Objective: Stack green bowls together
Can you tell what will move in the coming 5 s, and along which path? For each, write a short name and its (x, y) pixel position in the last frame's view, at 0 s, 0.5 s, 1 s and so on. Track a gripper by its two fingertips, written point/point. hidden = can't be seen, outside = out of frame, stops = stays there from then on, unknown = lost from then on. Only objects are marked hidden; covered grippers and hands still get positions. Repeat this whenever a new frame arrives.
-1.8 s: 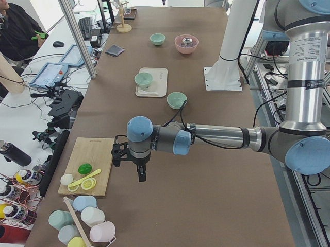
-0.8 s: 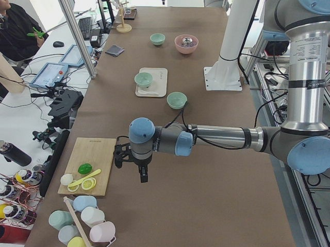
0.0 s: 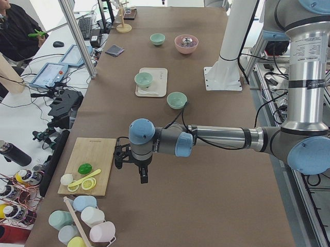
robot's left gripper: (144, 179)/(142, 160) (144, 179)/(142, 160) (144, 179)/(142, 160) (142, 177)/(141, 159) (132, 159)/(134, 142) (134, 137)/(136, 122) (137, 126)/(137, 111) (145, 112)/(145, 99) (159, 104)/(158, 93) (167, 105)/(166, 95) (171, 107)/(170, 98)
robot's right gripper: (163, 4)/(164, 1) (163, 4)/(164, 1) (163, 4)/(163, 0) (162, 4)/(163, 0) (159, 3)/outside (154, 5)/(155, 1) (151, 13)/(152, 8) (151, 18)/(151, 14) (151, 24)/(152, 19) stops

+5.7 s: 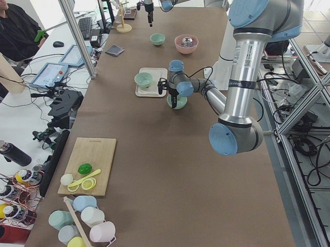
green bowl: (177, 100) (177, 100) (177, 100) (177, 100) (176, 97) (176, 94) (171, 88) (164, 81) (159, 76) (156, 75) (154, 73)
robot's left gripper: (173, 107)/(173, 101) (174, 108)/(174, 103) (174, 107)/(174, 104) (175, 109)/(175, 105) (176, 107)/(176, 106) (177, 102)/(177, 101) (173, 96)/(173, 96) (165, 87)/(165, 87) (160, 83)/(160, 82) (157, 80)/(156, 79) (155, 79)/(155, 78)
robot's right gripper: (151, 27)/(152, 22) (151, 27)/(152, 22) (151, 27)/(152, 22) (151, 28)/(152, 23) (151, 28)/(152, 23) (151, 28)/(152, 23) (151, 28)/(152, 23) (152, 32)/(152, 26) (155, 35)/(155, 30) (157, 36)/(157, 31) (157, 36)/(157, 33)

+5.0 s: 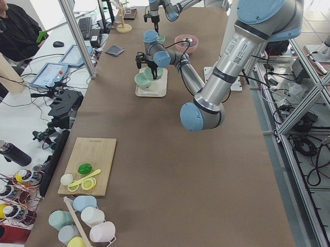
green bowl: (154, 73) (153, 73) (151, 73) (150, 74) (147, 73) (144, 73) (142, 73) (141, 75) stops
robot's left gripper: (155, 79)/(155, 78) (154, 79)/(154, 79) (153, 79)/(153, 79) (151, 79)/(151, 79) (148, 77)/(148, 77) (144, 78)/(144, 78) (143, 80)/(143, 79) stops

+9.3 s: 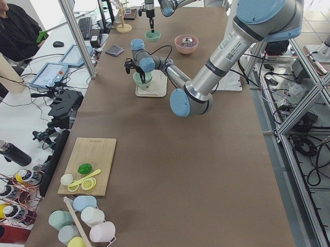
green bowl: (153, 36) (153, 36) (153, 36) (153, 36) (152, 36) (152, 35) (151, 35) (149, 37) (146, 41) (146, 48) (146, 58)
robot's left gripper: (144, 82)/(144, 82) (144, 83)/(144, 82) (144, 83)/(144, 82) (144, 83)/(144, 83) (144, 83)/(144, 83) (143, 84)/(143, 78) (141, 84)/(139, 75) (138, 91)/(138, 80) (138, 102)/(138, 90) (139, 108)/(140, 96) (139, 111)/(139, 99)
robot's right gripper: (153, 32)/(153, 32) (153, 32)/(153, 32) (153, 32)/(153, 32) (153, 32)/(153, 32) (153, 32)/(153, 32) (153, 32)/(153, 32) (152, 31)/(152, 31) (148, 30)/(148, 30) (146, 35)/(147, 35) (148, 43)/(148, 43) (147, 53)/(147, 53)

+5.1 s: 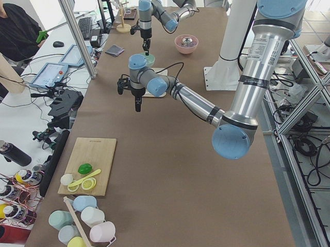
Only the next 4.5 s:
green bowl: (146, 60) (146, 64) (146, 68) (145, 72) (145, 72) (144, 73) (144, 74) stops
robot's right gripper: (147, 56)/(147, 56) (147, 64)/(148, 64) (148, 66)/(148, 66) (148, 67)/(148, 67) (147, 68)/(147, 68) (146, 68)/(146, 68) stops

